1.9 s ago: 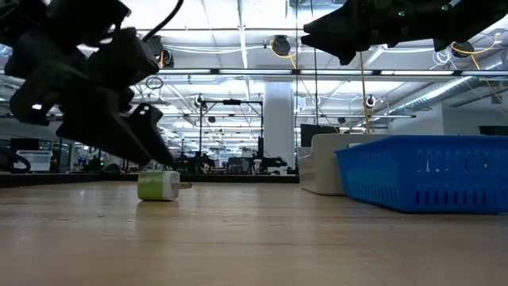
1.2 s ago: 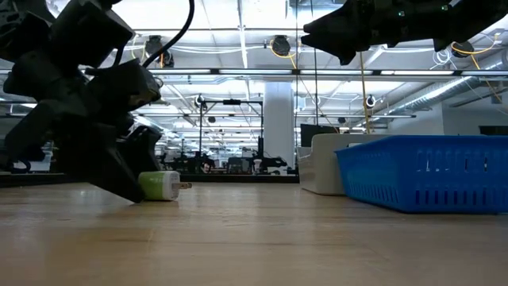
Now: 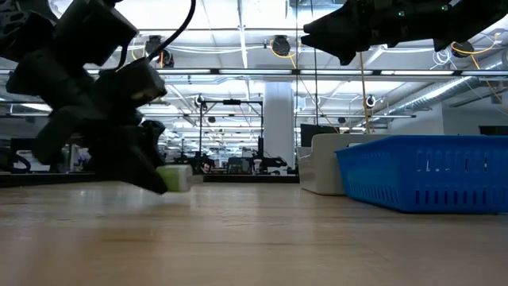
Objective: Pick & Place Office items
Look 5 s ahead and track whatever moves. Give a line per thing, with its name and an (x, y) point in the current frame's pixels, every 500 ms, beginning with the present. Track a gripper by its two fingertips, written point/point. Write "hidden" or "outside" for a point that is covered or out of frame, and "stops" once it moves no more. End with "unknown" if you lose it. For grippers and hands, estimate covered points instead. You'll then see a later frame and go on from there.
green and white plug adapter: (175, 178) (229, 118) (237, 78) (243, 59) (248, 56) (254, 54) (255, 52) (255, 52) (256, 46) (258, 38) (266, 29)
robot's left gripper: (173, 184)/(166, 187) (224, 124)/(222, 130) (237, 80)/(239, 79) (239, 68)/(240, 63) (243, 68)/(243, 63) (248, 59)/(249, 53) (251, 62)/(252, 57) (251, 63)/(252, 57) (251, 63)/(252, 55) (209, 35)/(206, 20) (143, 44)/(134, 34)
robot's right gripper: (306, 29)/(305, 39) (307, 44)/(305, 53) (300, 72)/(299, 75) (282, 61)/(282, 71) (261, 51)/(260, 65) (260, 46)/(258, 61) (260, 50)/(258, 63) (260, 51)/(258, 60) (260, 45)/(258, 53) (261, 44)/(259, 51) (271, 28)/(268, 36)

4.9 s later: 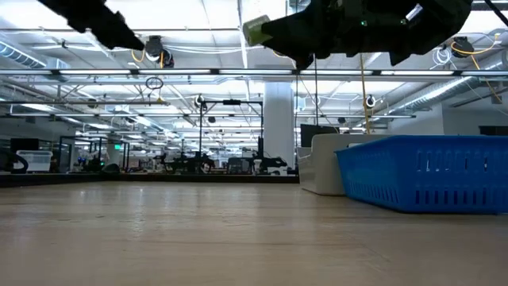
green and white plug adapter: (259, 31) (293, 20) (313, 16) (318, 19) (325, 30) (328, 80) (332, 135) hidden hidden hidden hidden
robot's left gripper: (147, 47)/(138, 37) (135, 59)/(130, 50) (137, 83)/(133, 75) (134, 74)/(125, 64) (128, 77)/(118, 66) stops
robot's right gripper: (266, 29)/(264, 38) (304, 8)/(300, 17) (319, 15)/(316, 24) (324, 15)/(320, 24) (330, 18)/(326, 27) (334, 75)/(335, 80) (339, 131)/(341, 132) (339, 148)/(341, 149) (339, 148)/(342, 148) (338, 148)/(342, 148) (334, 137)/(338, 141)

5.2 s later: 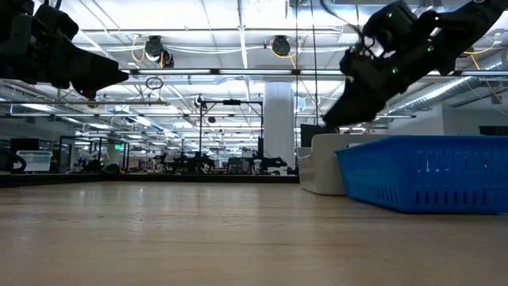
robot's right gripper: (327, 117)/(331, 124) (338, 36)/(336, 54) (391, 13)/(381, 32) (405, 29)/(398, 46) (390, 42)/(388, 55) (406, 24)/(392, 41) outside/(408, 20) (412, 43)/(395, 58) (411, 69)/(395, 81) (413, 81)/(397, 92) (413, 84)/(397, 94)

